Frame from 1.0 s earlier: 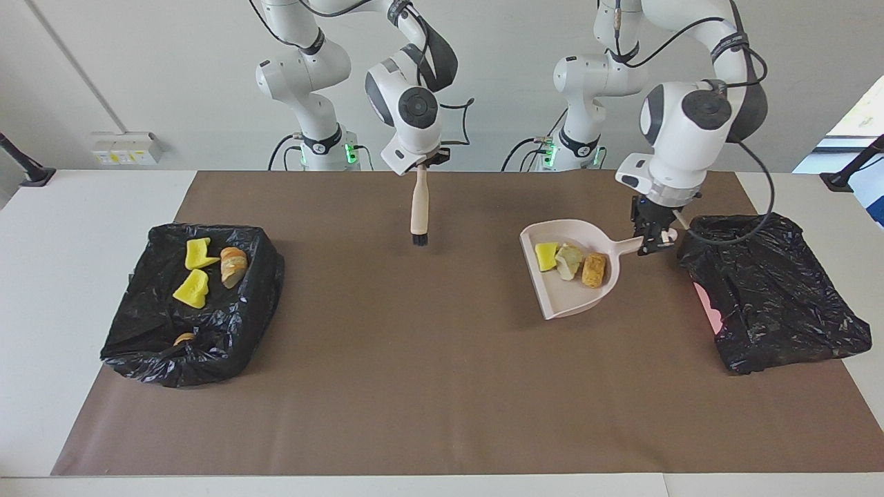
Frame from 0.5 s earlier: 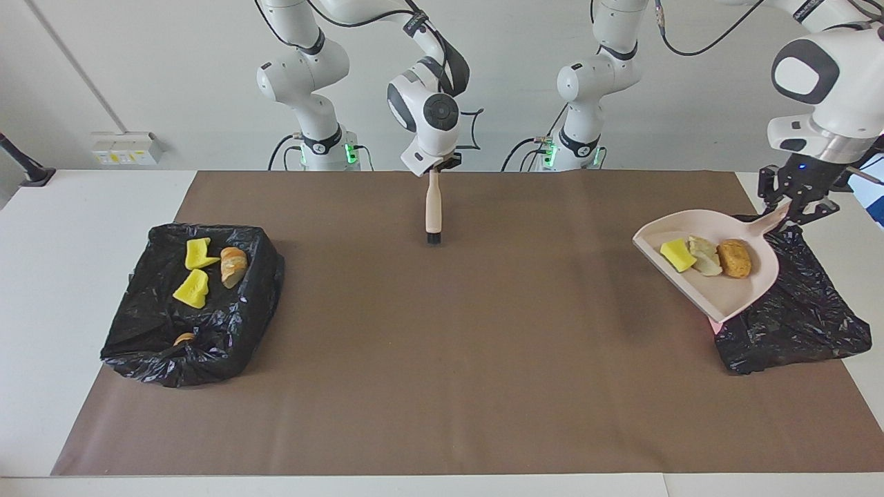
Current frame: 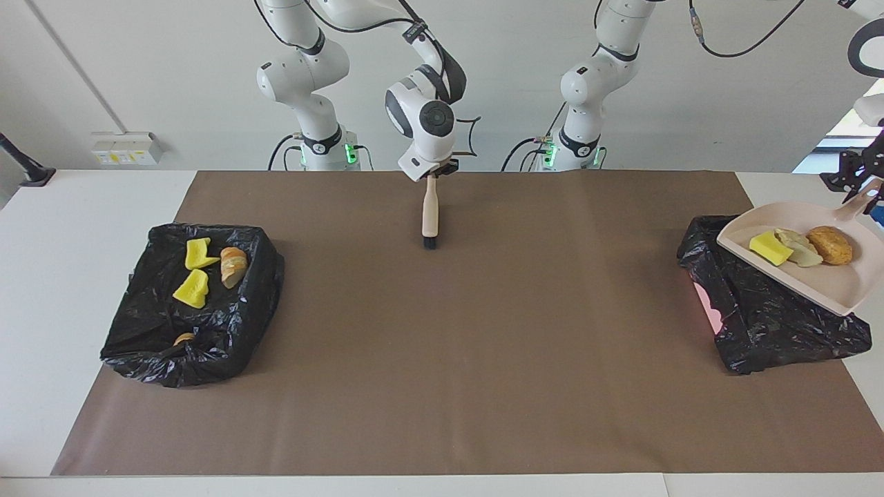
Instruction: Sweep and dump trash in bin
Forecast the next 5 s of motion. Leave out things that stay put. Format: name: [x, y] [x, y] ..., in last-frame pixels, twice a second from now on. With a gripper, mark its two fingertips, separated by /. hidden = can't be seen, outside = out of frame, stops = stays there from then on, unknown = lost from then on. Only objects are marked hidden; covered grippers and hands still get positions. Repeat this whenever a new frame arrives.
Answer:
pale pink dustpan: [809, 253] [839, 251] [854, 250] [851, 253] [862, 250] [874, 249] [843, 263] [772, 289] [651, 302] [538, 310] [466, 312]
yellow and green sponge: [769, 247] [804, 247] [815, 246] [785, 252] [738, 272] [742, 273] [742, 273] hidden [742, 273] stops
pale beige food scrap: [798, 247] [832, 246] [845, 245] [821, 249] [770, 267] [783, 277] [783, 277] hidden [783, 277] stops
golden brown bread piece: [830, 244] [862, 242] [878, 240] [867, 247] [790, 275] [791, 311] [791, 311] hidden [791, 311] stops
robot's left gripper: [853, 201]/[871, 209] [883, 197]/outside outside outside outside outside outside [817, 227]/[834, 236] [674, 234]/[690, 240] [542, 244]/[556, 247] [459, 254]/[472, 255]
robot's right gripper: [428, 175]/[436, 175] [422, 188]/[446, 188] [387, 214]/[423, 218] [337, 210]/[379, 217] [266, 173]/[313, 179] [191, 141]/[239, 149] [195, 147]/[243, 152] [209, 152]/[258, 155] [195, 166]/[244, 170] [209, 163]/[258, 166] [212, 161]/[261, 165]

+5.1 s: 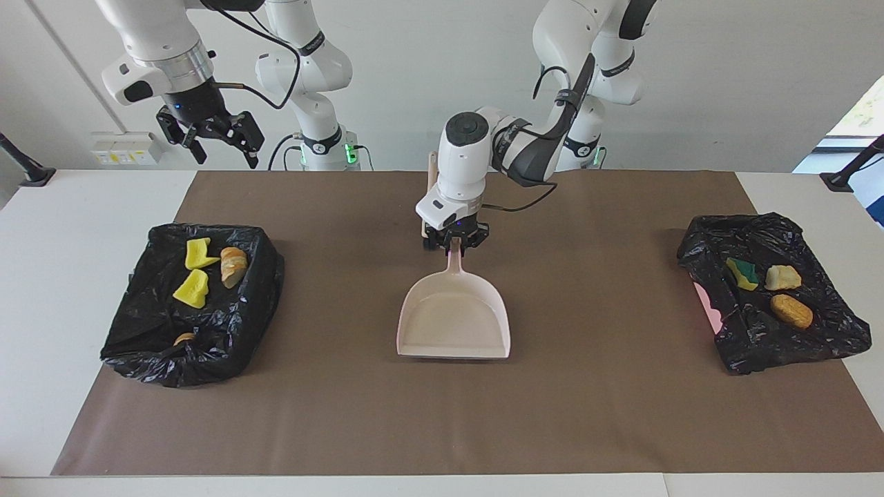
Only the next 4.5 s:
robot's left gripper: [450, 254]/[463, 255] [437, 271]/[452, 272] [431, 268]/[469, 269] [497, 252]/[539, 254] [593, 229]/[640, 237] [609, 226]/[656, 235] [627, 223]/[674, 233] [642, 219]/[690, 228] [647, 218]/[695, 226] [675, 179]/[727, 187]

